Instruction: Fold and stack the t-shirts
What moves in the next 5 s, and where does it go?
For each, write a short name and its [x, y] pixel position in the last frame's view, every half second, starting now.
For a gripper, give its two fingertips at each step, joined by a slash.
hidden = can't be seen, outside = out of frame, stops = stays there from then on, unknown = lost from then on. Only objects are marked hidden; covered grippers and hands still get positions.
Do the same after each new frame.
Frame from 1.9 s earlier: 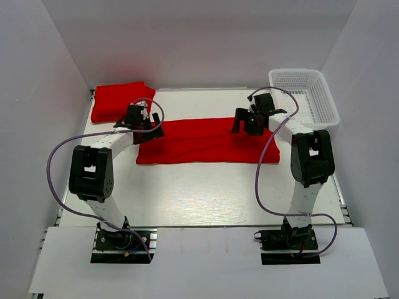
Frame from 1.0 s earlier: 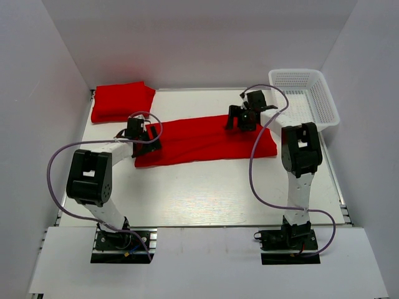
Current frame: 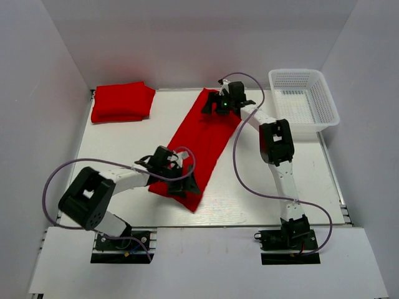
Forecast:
red t-shirt: [198, 149] [195, 156] [195, 156] [197, 154] [207, 147] [216, 141] [216, 141] [216, 141] [216, 141] [216, 141] [215, 132]
robot's left gripper: [185, 198]/[199, 196] [199, 197]/[214, 201] [158, 147]/[178, 145] [131, 152]/[149, 145] [135, 158]/[153, 151] [150, 158]/[168, 154] [175, 179]/[192, 180] [183, 192]/[197, 194] [194, 192]/[195, 193] [195, 193]/[195, 193] [201, 162]/[201, 162]
robot's right gripper: [201, 112]/[213, 112] [194, 112]/[206, 111] [202, 100]/[216, 98] [202, 137]/[219, 136] [212, 121]/[228, 121] [217, 123]/[233, 121] [237, 164]/[255, 165] [239, 189]/[253, 191] [241, 194]/[244, 195] [243, 192]/[243, 192] [241, 169]/[241, 169]

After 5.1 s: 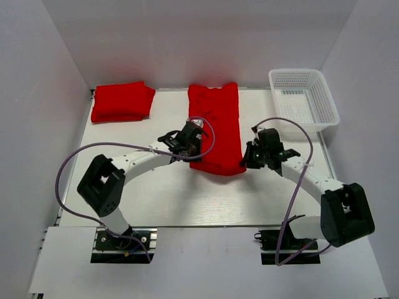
red t-shirt: [215, 131] [214, 124] [214, 122] [214, 120] stops
robot's left gripper: [199, 159]/[199, 159] [192, 142]/[192, 142] [190, 128]/[190, 128] [191, 127]/[191, 127] [180, 117]/[197, 116] [166, 126]/[184, 125] [160, 151]/[178, 149] [156, 159]/[174, 156] [159, 155]/[177, 153] [172, 147]/[190, 147] [183, 147]/[190, 147]
robot's right gripper: [241, 164]/[241, 164] [238, 141]/[238, 141] [239, 125]/[239, 125] [238, 121]/[238, 121] [229, 115]/[244, 116] [229, 126]/[245, 125] [209, 137]/[222, 133] [198, 128]/[211, 124] [203, 117]/[218, 113] [235, 144]/[253, 144] [232, 150]/[244, 150]

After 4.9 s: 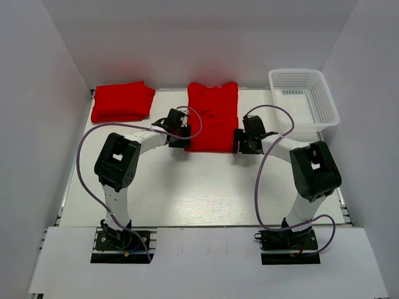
red t-shirt: [213, 118] [213, 118] [213, 132] [213, 142] [213, 136] [210, 133] [209, 129] stops
robot's left gripper: [181, 147]/[190, 147] [189, 148]/[189, 148] [185, 169]/[185, 169] [188, 159]/[188, 159] [187, 127]/[187, 127] [184, 116]/[184, 116] [178, 104]/[194, 101] [174, 107]/[190, 108] [184, 114]/[198, 116] [196, 111]/[207, 113] [196, 110]/[207, 112]
robot's right gripper: [234, 151]/[248, 151] [232, 149]/[232, 149] [240, 175]/[240, 175] [243, 169]/[243, 169] [243, 133]/[243, 133] [238, 122]/[238, 122] [231, 105]/[246, 108] [233, 115]/[248, 116] [225, 122]/[238, 122] [216, 117]/[226, 117] [218, 113]/[228, 115]

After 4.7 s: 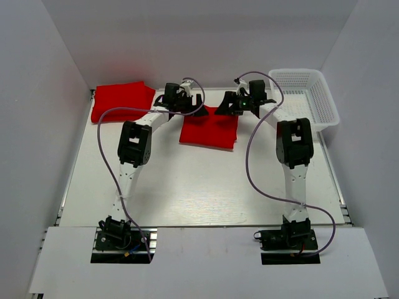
red t-shirt: [209, 127] [209, 126] [210, 125] [210, 125] [210, 125] [210, 126] [208, 127] [190, 108] [162, 91] [149, 92] [136, 91]
robot's left gripper: [197, 112]/[208, 114] [196, 110]/[207, 112] [191, 108]/[203, 109] [178, 92]/[193, 95] [180, 117]/[194, 120] [191, 121]/[195, 122] [192, 124]/[192, 124] [184, 96]/[184, 96] [158, 78]/[158, 78] [145, 74]/[145, 74] [128, 74]/[128, 74]
robot's right gripper: [215, 113]/[224, 113] [220, 112]/[230, 115] [227, 105]/[239, 107] [243, 117]/[259, 117] [254, 118]/[272, 119] [256, 123]/[274, 125] [262, 129]/[282, 131] [264, 129]/[283, 132] [266, 130]/[286, 133] [263, 130]/[283, 133] [260, 128]/[279, 131]

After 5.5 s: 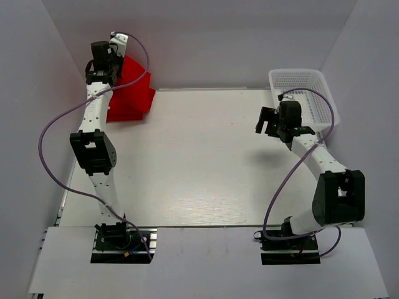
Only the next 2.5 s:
red t-shirt: [128, 85] [124, 90] [121, 95] [118, 98] stops
robot's left gripper: [115, 66]/[115, 66] [110, 76]/[110, 76] [92, 86]/[104, 88] [78, 86]/[98, 85] [117, 106]/[136, 103] [150, 145]/[169, 145]
robot's right gripper: [257, 127]/[275, 130] [253, 124]/[271, 127] [250, 124]/[267, 126] [247, 123]/[265, 125] [249, 127]/[267, 130] [251, 152]/[269, 154]

